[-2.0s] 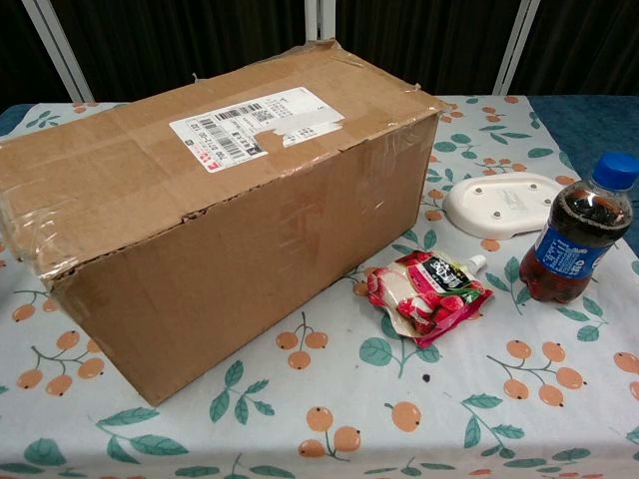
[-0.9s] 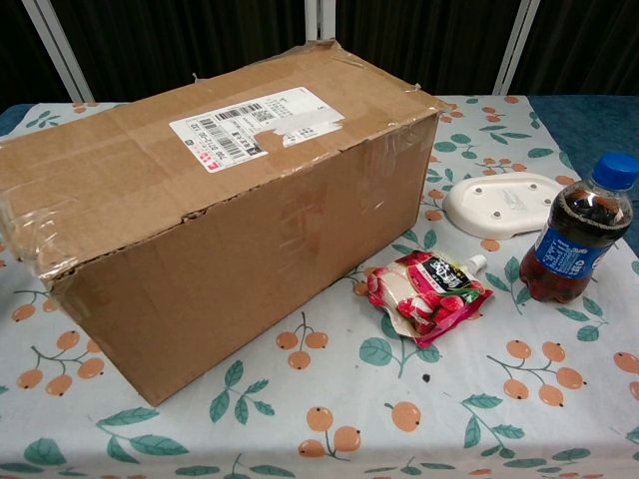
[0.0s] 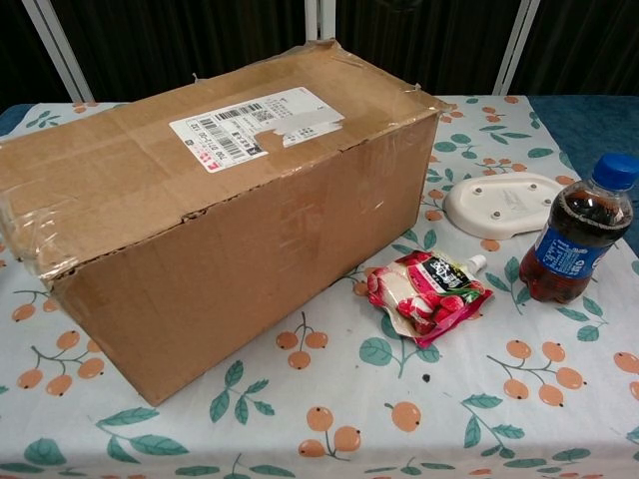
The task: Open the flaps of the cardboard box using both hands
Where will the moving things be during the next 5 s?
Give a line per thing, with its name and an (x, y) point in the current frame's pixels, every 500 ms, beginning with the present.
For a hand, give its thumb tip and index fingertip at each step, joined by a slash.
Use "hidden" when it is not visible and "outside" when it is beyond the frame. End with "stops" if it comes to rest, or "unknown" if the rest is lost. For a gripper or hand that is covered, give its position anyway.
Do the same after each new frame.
brown cardboard box: (226, 206) (226, 206) (226, 206) (223, 196) (220, 186) (224, 199) (231, 226) (233, 236) stops
right robot hand: outside (256, 60)/(205, 48) (264, 85)/(211, 76) (287, 42)/(238, 34) (313, 7)/(266, 0) outside outside outside (332, 104)/(305, 0) (325, 140)/(221, 4) (303, 156)/(211, 32)

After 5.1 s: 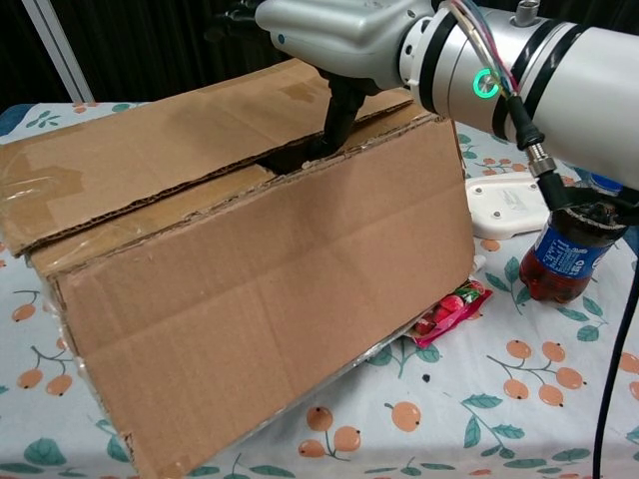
brown cardboard box: (233, 236) (226, 222) (222, 209) (222, 207) (229, 218) (234, 226) (234, 226) (234, 226) (234, 226) (231, 226) (223, 226)
left robot hand: outside outside outside outside outside outside outside (104, 133)/(124, 70) (207, 128)/(224, 115) (202, 101)/(209, 105) (142, 35)/(158, 34)
right robot hand: (300, 158)/(211, 36) (262, 89)/(187, 0) (231, 44)/(170, 0) outside outside outside outside outside outside outside outside

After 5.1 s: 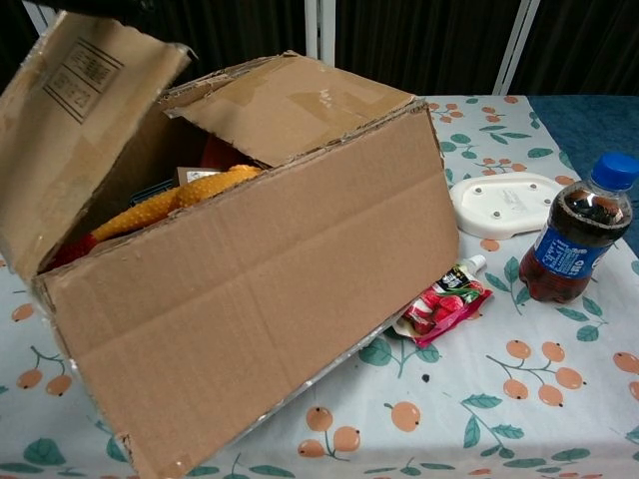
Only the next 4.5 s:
left robot hand: (130, 22)/(148, 20) outside outside outside (144, 141)/(178, 21) (244, 146)/(273, 23) outside outside outside outside

